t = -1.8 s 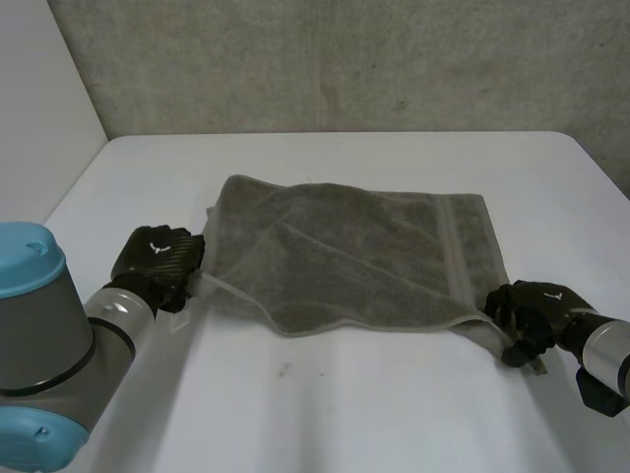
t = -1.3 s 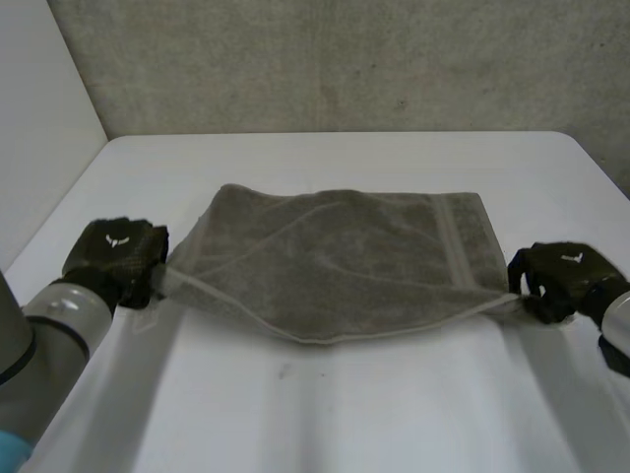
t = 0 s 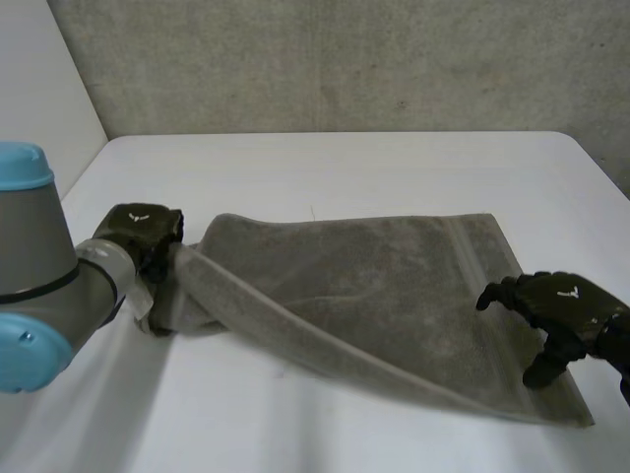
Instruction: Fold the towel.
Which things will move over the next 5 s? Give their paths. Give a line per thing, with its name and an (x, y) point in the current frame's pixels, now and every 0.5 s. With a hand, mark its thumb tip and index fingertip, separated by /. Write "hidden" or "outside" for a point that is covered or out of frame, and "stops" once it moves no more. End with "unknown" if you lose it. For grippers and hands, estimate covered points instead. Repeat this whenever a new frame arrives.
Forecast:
grey towel: (374, 300) (366, 297) (363, 294) (350, 280) (349, 260) (366, 278) (337, 106) (337, 284) (343, 271) (345, 271) (350, 283)
left robot hand: (165, 272)/(177, 243) (168, 260)/(180, 231) (166, 256)/(178, 228) (154, 277)/(166, 248) (119, 246)/(135, 207) (157, 225)/(170, 195) (128, 64)/(140, 25) (164, 316)/(176, 289) (150, 284)/(160, 253) (145, 283)/(156, 254) (138, 340)/(154, 304)
right robot hand: (531, 381)/(479, 306) (502, 401)/(465, 342) (499, 381)/(477, 343) (540, 302)/(523, 282) (575, 223)/(559, 213) (527, 233)/(515, 221) (530, 83)/(515, 65) (501, 329)/(487, 323) (521, 344)/(502, 324) (527, 354)/(508, 334) (585, 328)/(566, 314)

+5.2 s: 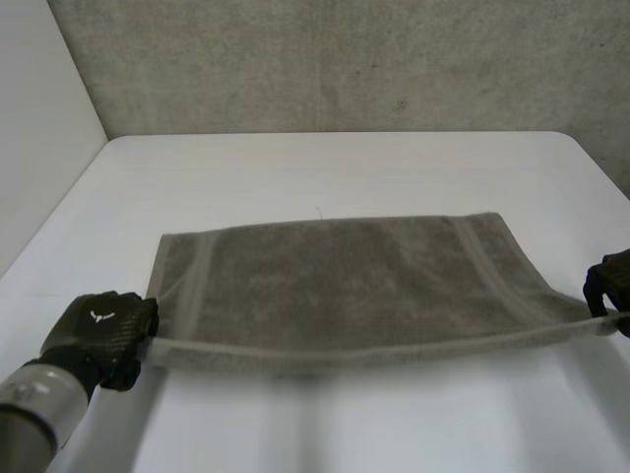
grey towel: (354, 294) (354, 310) (351, 295) (347, 279) (345, 267) (345, 267) (343, 267) (378, 271) (410, 277) (362, 280) (345, 284)
left robot hand: (133, 374)/(152, 335) (144, 349)/(159, 317) (156, 314)/(169, 272) (169, 280)/(180, 226) (175, 251)/(185, 184) (161, 268)/(174, 183) (160, 299)/(171, 207) (160, 303)/(172, 212) (159, 305)/(172, 213) (163, 302)/(176, 209) (191, 296)/(207, 202)
right robot hand: (621, 326)/(598, 314) (555, 310)/(535, 300) (538, 281)/(520, 250) (520, 251)/(505, 201) (514, 219)/(499, 148) (534, 235)/(513, 164) (531, 293)/(510, 258) (533, 284)/(518, 267) outside (343, 256)/(308, 203) (383, 318)/(336, 250)

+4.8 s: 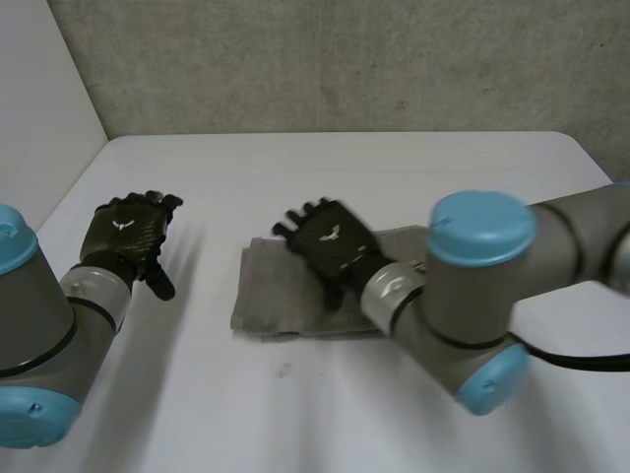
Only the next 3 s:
grey towel: (345, 284) (345, 284) (345, 283) (321, 284) (291, 287) (292, 289) (288, 295)
left robot hand: (168, 296)/(181, 202) (225, 296)/(246, 201) (228, 303)/(250, 208) (213, 297)/(233, 200) (203, 279)/(217, 181) (240, 271)/(247, 178) (242, 331)/(249, 250)
right robot hand: (332, 305)/(276, 230) (460, 336)/(427, 281) (447, 317)/(429, 288) (360, 316)/(345, 299) (267, 315)/(245, 290) (336, 291)/(306, 206) (333, 326)/(305, 253)

